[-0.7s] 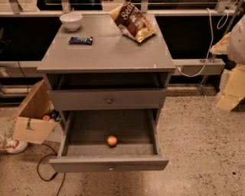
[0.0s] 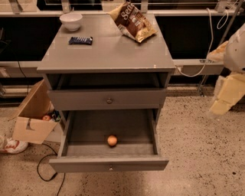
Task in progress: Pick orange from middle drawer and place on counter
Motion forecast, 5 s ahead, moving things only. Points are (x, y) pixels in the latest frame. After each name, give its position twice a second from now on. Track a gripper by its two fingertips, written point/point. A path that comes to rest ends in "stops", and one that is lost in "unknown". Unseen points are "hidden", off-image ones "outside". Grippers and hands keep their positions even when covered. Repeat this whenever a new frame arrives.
robot gripper: (211, 116)/(207, 57) (174, 136)/(179, 93) (144, 139)/(158, 106) (143, 136)/(157, 104) (137, 140)/(152, 109) (130, 146)/(145, 118) (123, 148)/(136, 123) (117, 148)/(130, 124) (111, 148)/(123, 124) (107, 148)/(118, 126) (107, 147)/(115, 130)

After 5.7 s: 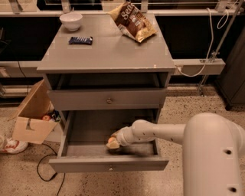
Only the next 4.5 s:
orange: (113, 141) (123, 131) (140, 117) (148, 114) (152, 107) (154, 76) (154, 55) (152, 43) (149, 44) (146, 46)
robot gripper: (107, 146)/(111, 136) (117, 136)/(120, 125) (134, 123)/(135, 111) (143, 120)/(143, 108) (146, 113)/(146, 101) (148, 84)/(148, 69) (147, 62)/(149, 48) (144, 48)/(148, 36) (142, 49)/(146, 38) (139, 51)/(143, 41)

